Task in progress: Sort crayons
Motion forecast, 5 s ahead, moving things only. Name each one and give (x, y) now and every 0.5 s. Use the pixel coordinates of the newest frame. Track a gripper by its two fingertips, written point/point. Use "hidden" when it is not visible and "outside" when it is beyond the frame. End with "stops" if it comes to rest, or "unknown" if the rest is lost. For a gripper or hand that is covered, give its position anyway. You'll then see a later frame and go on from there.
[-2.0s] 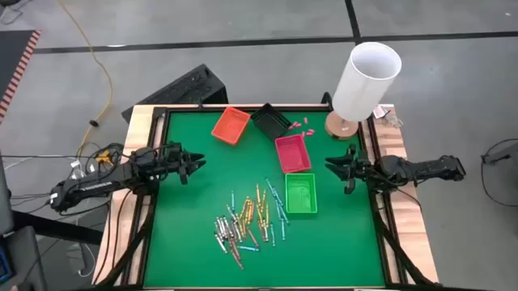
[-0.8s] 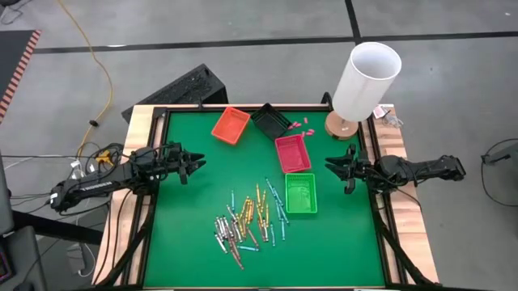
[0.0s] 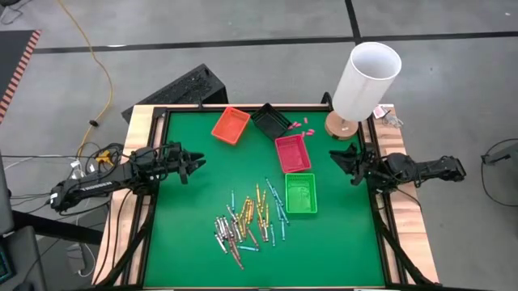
robot's left gripper: (204, 156)/(206, 161) (200, 147)/(203, 151) (198, 144)/(201, 147) (199, 145)/(202, 148) (201, 150)/(204, 153) (204, 156)/(206, 160) stops
robot's right gripper: (326, 156)/(326, 152) (330, 148)/(329, 145) (286, 153)/(289, 147) (264, 164)/(268, 159) (266, 182)/(272, 175) (264, 178)/(272, 170) (267, 183)/(274, 177) (265, 184)/(272, 178) (264, 187)/(271, 181) (269, 185)/(271, 184) (261, 181)/(261, 181)

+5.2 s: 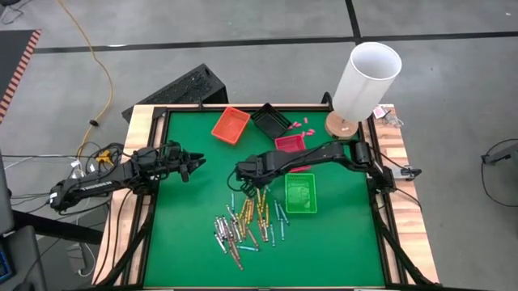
blue crayon: (265, 183) (277, 180) hidden hidden hidden hidden hidden hidden hidden hidden hidden
blue crayon: (273, 187) hidden hidden hidden hidden hidden (287, 204) stops
robot's left gripper: (204, 157)/(206, 161) (204, 157)/(206, 161) (204, 157)/(206, 161) (204, 158)/(206, 162) (207, 162)/(207, 164) (224, 176)/(224, 176) (252, 189)/(252, 189) (274, 196)/(274, 196) (283, 196)/(283, 196) (284, 193)/(284, 193) (285, 193)/(285, 193)
robot's right gripper: (261, 180)/(261, 179) (287, 185)/(287, 185) (304, 188)/(304, 188) (302, 189)/(306, 188) (294, 176)/(300, 174) (297, 168)/(303, 166) (298, 171)/(303, 169) stops

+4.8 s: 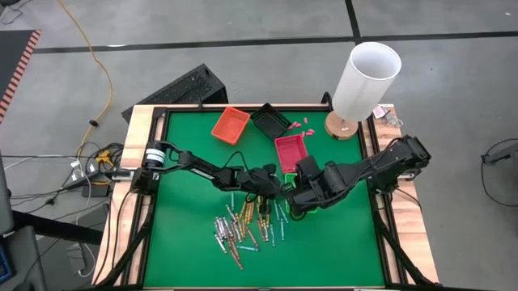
robot's left gripper: (284, 193)/(284, 193) (285, 193)/(285, 193) (286, 192)/(286, 192) (288, 192)/(288, 192) (288, 191)/(288, 191) (287, 191)/(287, 191) (288, 190)/(288, 190) (288, 190)/(288, 190) (292, 189)/(292, 189) (292, 193)/(292, 193) (271, 191)/(271, 191)

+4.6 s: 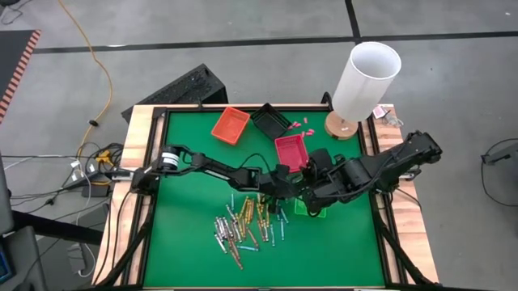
robot's left gripper: (290, 193)/(290, 193) (268, 190)/(268, 190) (253, 182)/(253, 182) (221, 177)/(221, 177) (197, 169)/(197, 176) stops
robot's right gripper: (300, 167)/(305, 165) (300, 167)/(305, 165) (315, 185)/(321, 183) (272, 194)/(277, 190) (261, 198)/(268, 190) (260, 196)/(266, 188) (261, 198)/(267, 191) (265, 195)/(267, 193) (263, 191)/(264, 191) (293, 185)/(293, 185) (314, 197)/(314, 197)

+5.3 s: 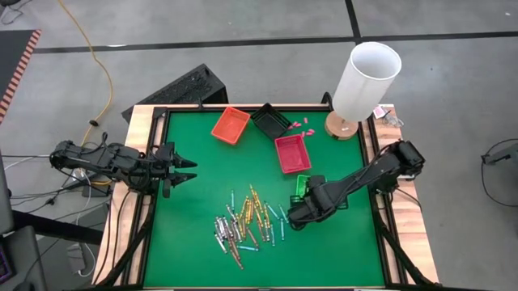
robot's right gripper: (317, 201)/(317, 201) (315, 202)/(315, 202) (314, 201)/(314, 201) (311, 203)/(314, 202) (303, 197)/(306, 196) (266, 194)/(268, 192) (265, 211)/(268, 207) (265, 210)/(270, 204) (267, 208)/(271, 201) stops

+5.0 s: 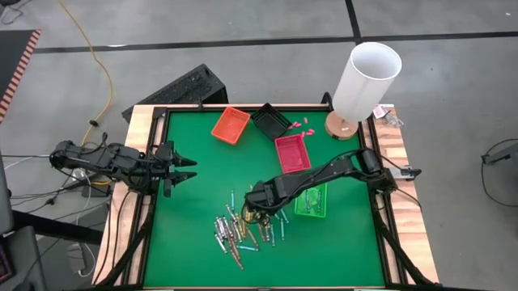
robot's right gripper: (269, 207)/(273, 202) (270, 211)/(274, 206) (271, 212)/(274, 209) (273, 211)/(273, 210) (275, 202)/(275, 202) (297, 189)/(297, 189) (318, 189)/(318, 189) (316, 195)/(317, 194) stops

